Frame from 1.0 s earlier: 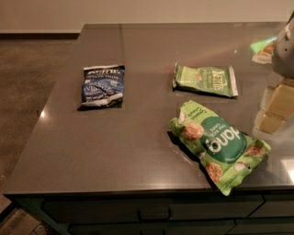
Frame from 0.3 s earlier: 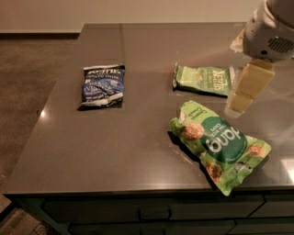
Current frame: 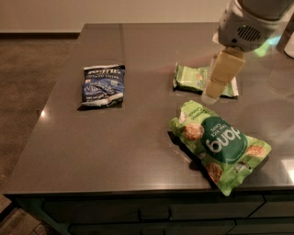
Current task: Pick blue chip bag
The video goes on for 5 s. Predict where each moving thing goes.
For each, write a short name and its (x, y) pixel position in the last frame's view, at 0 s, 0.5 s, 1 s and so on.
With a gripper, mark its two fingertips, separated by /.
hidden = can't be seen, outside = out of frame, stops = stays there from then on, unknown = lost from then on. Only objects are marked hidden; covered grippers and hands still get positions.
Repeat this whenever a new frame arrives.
blue chip bag: (103, 86) (103, 86) (103, 86) (103, 86) (103, 86) (103, 86) (103, 87) (103, 87) (103, 87) (103, 84) (104, 80)
robot gripper: (208, 101)/(212, 76) (174, 91)/(179, 69) (141, 89)/(148, 67) (118, 89)/(126, 69) (99, 89)/(109, 70) (90, 96)/(106, 77) (89, 101)/(109, 82) (88, 99)/(113, 83) (89, 97)/(114, 84) (97, 92)/(108, 85) (103, 83)/(108, 80)

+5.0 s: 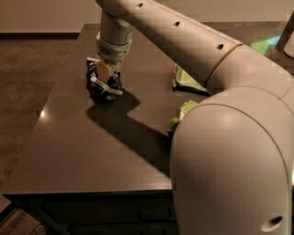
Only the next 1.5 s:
blue chip bag: (104, 80) (112, 70) (121, 60) (126, 54)
robot gripper: (103, 83)/(108, 80) (113, 71)/(117, 69) (122, 60)/(126, 58) (128, 54)/(132, 52)

